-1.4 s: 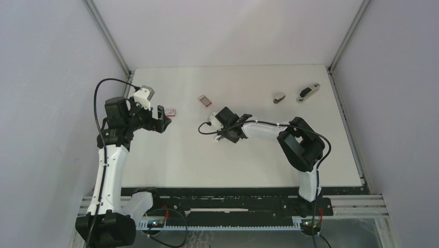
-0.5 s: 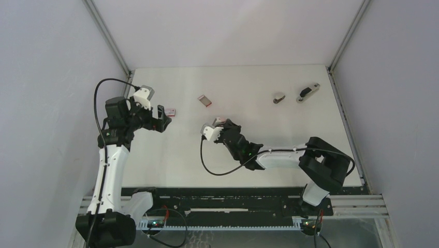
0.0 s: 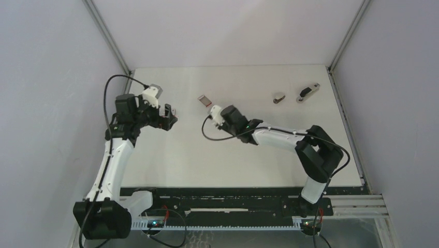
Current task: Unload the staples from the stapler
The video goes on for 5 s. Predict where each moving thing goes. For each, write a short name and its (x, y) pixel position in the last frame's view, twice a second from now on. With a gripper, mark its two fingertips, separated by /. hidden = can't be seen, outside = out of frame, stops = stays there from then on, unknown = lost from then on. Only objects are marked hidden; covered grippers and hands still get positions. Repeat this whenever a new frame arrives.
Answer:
small pink and white stapler: hidden hidden (224, 126) (225, 131) (224, 132) hidden hidden hidden (229, 118) (230, 127) (229, 133)
robot's left gripper: (160, 112)/(177, 119) (192, 118)/(206, 127) (169, 109)/(185, 114) (167, 106)/(184, 111) (168, 107)/(185, 111) (168, 106)/(185, 111) (168, 106)/(185, 111) (169, 107)/(185, 111) (177, 110)/(193, 116) (195, 111)/(210, 124) (204, 123)/(210, 142)
robot's right gripper: (231, 126)/(232, 125) (237, 126)/(238, 125) (232, 127)/(232, 126) (232, 131)/(232, 130) (235, 131)/(236, 130) (235, 124)/(235, 123) (235, 132)/(236, 131) (235, 130)/(236, 129) (237, 123)/(238, 122) (236, 133)/(237, 133) (235, 135)/(236, 135)

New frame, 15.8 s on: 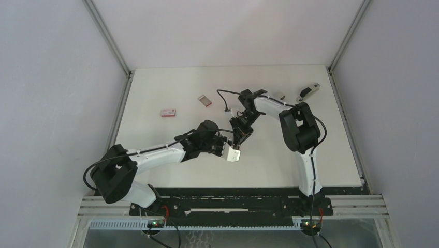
small pink and white stapler: (231, 140) (238, 133) (250, 121) (250, 121) (250, 121) (250, 120) (256, 117) (254, 118) (247, 126) (241, 133) (241, 133)
robot's left gripper: (228, 143)/(227, 145) (221, 140)/(220, 143) (217, 139)/(217, 143) (210, 123)/(211, 131) (185, 113)/(194, 131) stops
robot's right gripper: (236, 146)/(236, 146) (244, 139)/(245, 139) (255, 127)/(256, 127) (256, 127)/(257, 127) (254, 129)/(255, 129) (255, 127)/(256, 127) (263, 123)/(264, 124) (250, 127)/(251, 128) (245, 139)/(246, 140) stops

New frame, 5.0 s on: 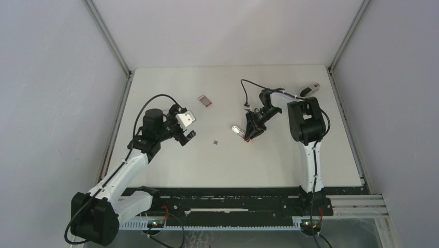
small pink and white stapler: (241, 133) (242, 133) (242, 132) (242, 131) (242, 131) (242, 131) (243, 130) (243, 129) (243, 129) (262, 125) (286, 118)
robot's right gripper: (245, 139)/(247, 140) (245, 139)/(248, 140) (245, 136)/(249, 138) (246, 129)/(256, 130) (239, 131)/(253, 120) (238, 135)/(251, 122) (243, 134)/(252, 125) (245, 135)/(249, 127) (244, 133)/(246, 130) (257, 134)/(258, 130) (289, 126)/(290, 122)

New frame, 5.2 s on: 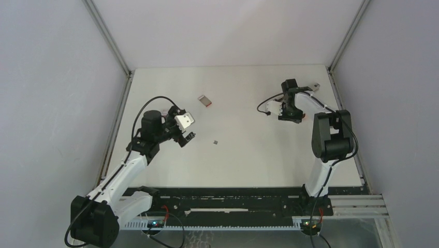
robot's right gripper: (298, 122)/(298, 117) (304, 119)/(304, 115) (304, 117)/(304, 111) (304, 116)/(304, 109) (296, 113)/(296, 99) (285, 93)/(285, 78) (284, 102)/(280, 88) (280, 103)/(276, 92) (279, 103)/(275, 94) (280, 99)/(278, 95) (275, 99)/(274, 96)

